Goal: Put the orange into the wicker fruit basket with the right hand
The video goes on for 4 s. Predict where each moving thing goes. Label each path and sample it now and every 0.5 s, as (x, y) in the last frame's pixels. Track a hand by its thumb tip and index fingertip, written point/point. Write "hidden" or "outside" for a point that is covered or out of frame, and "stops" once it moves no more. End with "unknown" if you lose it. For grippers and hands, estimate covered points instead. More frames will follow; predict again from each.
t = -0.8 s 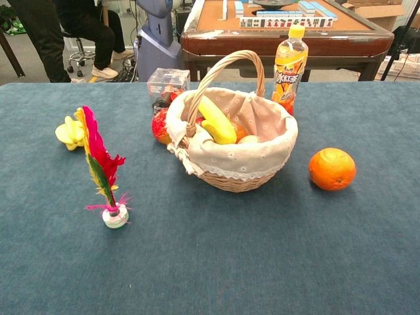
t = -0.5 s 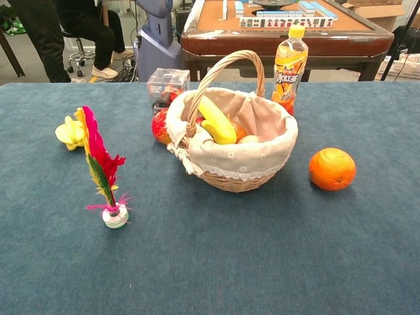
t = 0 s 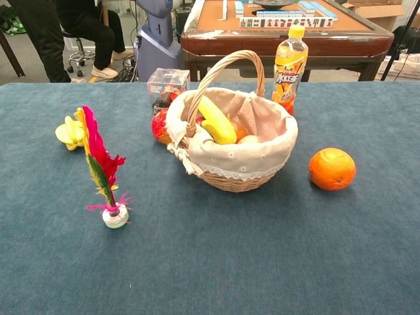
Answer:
large orange: (332, 169) (332, 169) (332, 169) (332, 169) (338, 146) (318, 110) (277, 109) (250, 114) (250, 115)
white and black robot hand: outside (419, 161)/(390, 95) (377, 181)/(339, 120) (348, 186)/(319, 144) (347, 164)/(321, 124) (327, 130)/(301, 87) (315, 121)/(289, 71) (354, 111)/(334, 54) (419, 98)/(409, 39)

